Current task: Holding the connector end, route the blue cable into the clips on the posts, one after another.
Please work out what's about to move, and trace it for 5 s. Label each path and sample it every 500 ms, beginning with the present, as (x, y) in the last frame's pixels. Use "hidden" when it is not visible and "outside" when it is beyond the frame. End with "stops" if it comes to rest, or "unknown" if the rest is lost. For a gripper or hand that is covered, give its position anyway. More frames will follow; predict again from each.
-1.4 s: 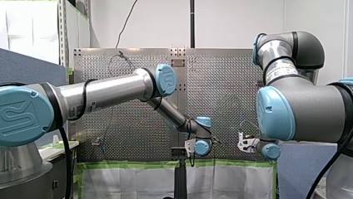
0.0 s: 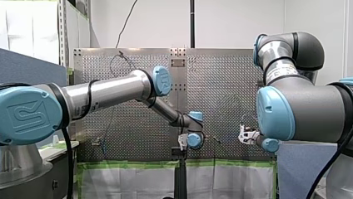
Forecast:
robot's left gripper: (202, 136) (206, 142) (211, 148) (216, 146) (220, 145) (218, 144) (216, 144) (214, 143) (218, 130) (214, 121) (205, 116)

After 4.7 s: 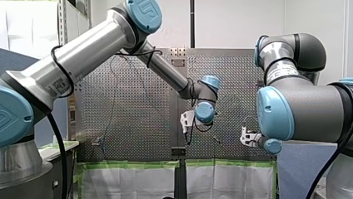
robot's left gripper: (210, 120) (202, 113) (194, 106) (186, 98) (181, 89) (174, 81) (166, 84) (160, 104) (157, 110) stops
robot's right gripper: (250, 136) (250, 136) (250, 136) (250, 136) (250, 136) (251, 137) (251, 130) (250, 121) (249, 118) stops

